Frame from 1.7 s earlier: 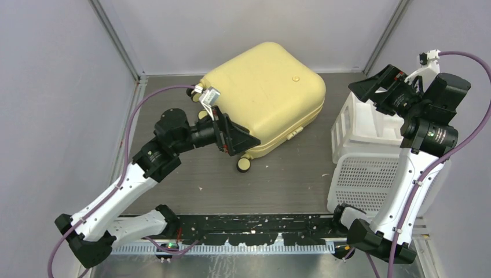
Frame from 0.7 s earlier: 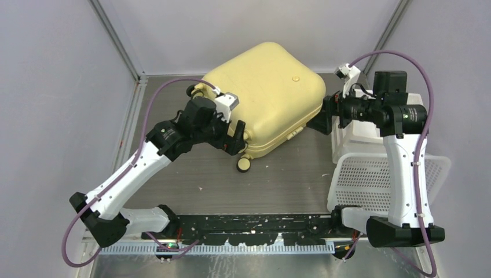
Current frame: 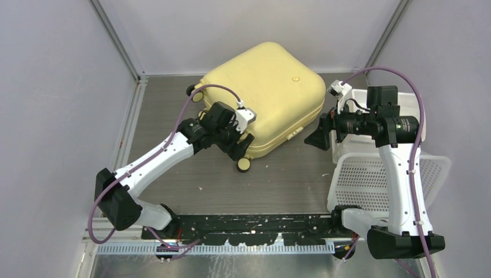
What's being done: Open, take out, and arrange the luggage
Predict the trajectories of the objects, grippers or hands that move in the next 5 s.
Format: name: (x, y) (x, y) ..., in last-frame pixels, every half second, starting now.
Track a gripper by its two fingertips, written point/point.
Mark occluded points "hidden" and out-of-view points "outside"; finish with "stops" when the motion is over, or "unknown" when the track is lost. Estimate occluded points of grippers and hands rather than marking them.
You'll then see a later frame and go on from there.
yellow hard-shell suitcase: (262, 99) (254, 101) (245, 103) (229, 101) (228, 101) (226, 102) (215, 109) (206, 114) stops
robot's left gripper: (230, 140)/(244, 154) (234, 140)/(242, 148) (201, 143)/(211, 149) (166, 137)/(185, 135) (150, 112)/(168, 99) (168, 106)/(176, 94) (152, 109)/(165, 97) (152, 106)/(166, 94) (153, 124)/(169, 113) (156, 146)/(169, 129) (161, 156)/(170, 136)
robot's right gripper: (306, 140)/(319, 126) (305, 139)/(318, 126) (303, 133)/(316, 123) (303, 96)/(309, 95) (290, 87)/(293, 87) (279, 100)/(283, 100) (257, 129)/(264, 126) (271, 113)/(284, 113) (265, 117)/(277, 121) (262, 116)/(269, 119) (265, 117)/(268, 118)

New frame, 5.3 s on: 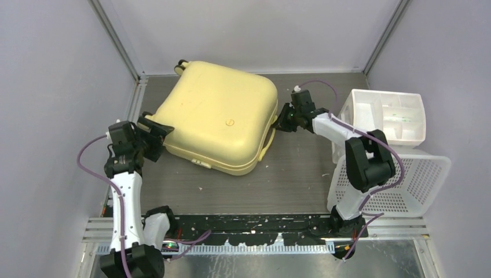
yellow hard-shell suitcase: (215, 117) (228, 114) (229, 114) (228, 113) (227, 113) (225, 115) stops
robot's left gripper: (165, 146)/(172, 128) (172, 125)/(178, 109) (171, 124)/(183, 111) (179, 138)/(190, 125) (182, 126)/(189, 112) (176, 103)/(185, 91) (169, 101)/(182, 92) (180, 142)/(191, 136) (175, 131)/(189, 123) (165, 115)/(183, 107) (167, 105)/(185, 98)
robot's right gripper: (275, 127)/(277, 128) (284, 129)/(297, 134) (276, 105)/(293, 103) (271, 85)/(287, 87) (273, 95)/(285, 96) (262, 127)/(276, 125) (282, 147)/(290, 131) (288, 138)/(301, 128) (289, 131)/(297, 128) (282, 123)/(285, 123) (273, 130)/(276, 129)

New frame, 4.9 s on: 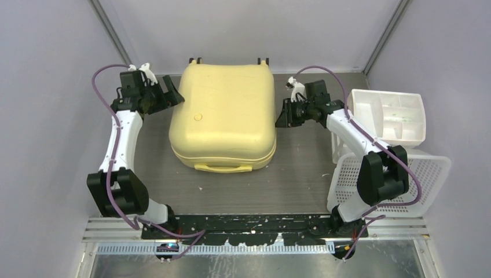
yellow hard-shell suitcase: (224, 116) (218, 117) (221, 117) (221, 117) (221, 117) (222, 117) (228, 117) (234, 121) (235, 121) (240, 114) (240, 111)
robot's left gripper: (166, 107)/(184, 100) (173, 98)/(189, 91) (184, 84)/(201, 79) (173, 122)/(191, 118) (175, 141)/(192, 134) (177, 155)/(192, 148) (181, 162)/(194, 151) (182, 150)/(190, 135) (181, 136)/(189, 121) (181, 114)/(191, 98) (176, 99)/(190, 87)
robot's right gripper: (274, 126)/(277, 126) (262, 147)/(265, 146) (283, 115)/(296, 106) (277, 69)/(293, 78) (266, 68)/(282, 77) (265, 71)/(274, 76) (280, 79)/(290, 85) (291, 93)/(305, 103) (291, 90)/(311, 92) (286, 124)/(296, 113) (282, 134)/(287, 128)

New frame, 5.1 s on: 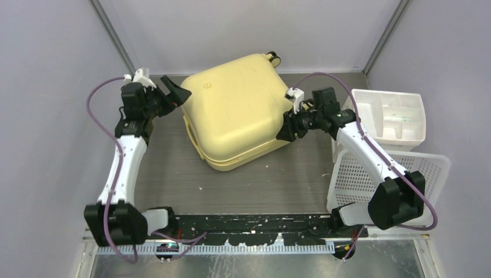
yellow hard-shell suitcase: (239, 111) (239, 108) (239, 108) (238, 103) (236, 98) (236, 98) (236, 98) (236, 98) (233, 98) (229, 98) (227, 98)
robot's left gripper: (175, 103)/(190, 92) (219, 134)/(233, 135) (242, 156)/(250, 159) (230, 144)/(234, 145) (229, 147)/(239, 150) (240, 155)/(249, 158) (210, 141)/(228, 143) (200, 151)/(217, 145) (195, 141)/(208, 133) (186, 134)/(198, 124) (191, 142)/(202, 135)
robot's right gripper: (276, 137)/(282, 132) (266, 142)/(272, 133) (295, 134)/(303, 125) (298, 134)/(307, 127) (290, 140)/(298, 135) (289, 137)/(296, 133) (292, 125)/(301, 108) (293, 120)/(296, 102) (284, 129)/(285, 113) (254, 143)/(261, 131) (258, 145)/(267, 131)

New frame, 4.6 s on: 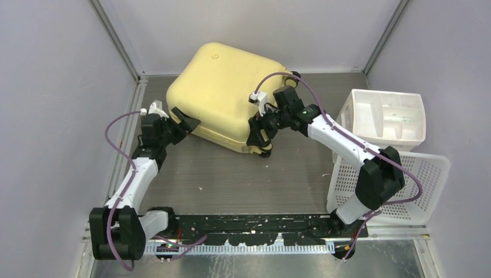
yellow hard-shell suitcase: (227, 98) (227, 98) (227, 98) (227, 98) (226, 98) (227, 96) (228, 94) (229, 92) (229, 92) (230, 93) (240, 91)
robot's left gripper: (187, 131)/(198, 121) (200, 150)/(210, 145) (199, 153)/(206, 149) (189, 144)/(195, 139) (187, 134)/(192, 127) (177, 124)/(182, 117) (177, 112)/(183, 105) (175, 122)/(186, 114) (173, 140)/(189, 134) (179, 136)/(184, 129) (189, 118)/(194, 112)
robot's right gripper: (247, 144)/(256, 133) (269, 137)/(277, 123) (281, 130)/(290, 121) (276, 126)/(280, 124) (257, 134)/(260, 131) (234, 141)/(237, 138) (249, 145)/(254, 133) (283, 97)/(301, 86) (282, 107)/(295, 101) (283, 110)/(293, 107) (280, 120)/(289, 120)

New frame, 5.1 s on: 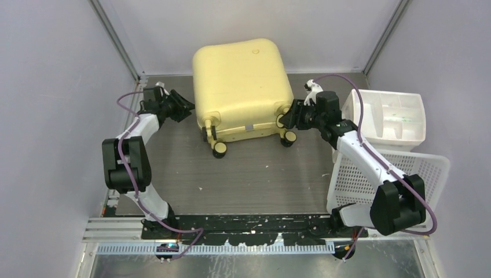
robot's left gripper: (192, 113)/(197, 106) (189, 128)/(197, 122) (205, 148)/(212, 145) (211, 142)/(216, 140) (206, 135)/(210, 133) (209, 136)/(211, 135) (209, 135)/(211, 134) (210, 135)/(211, 134) (210, 135)/(211, 135) (212, 137)/(213, 136) (215, 142)/(217, 141)
robot's right gripper: (280, 121)/(290, 121) (282, 123)/(296, 120) (283, 128)/(296, 123) stops

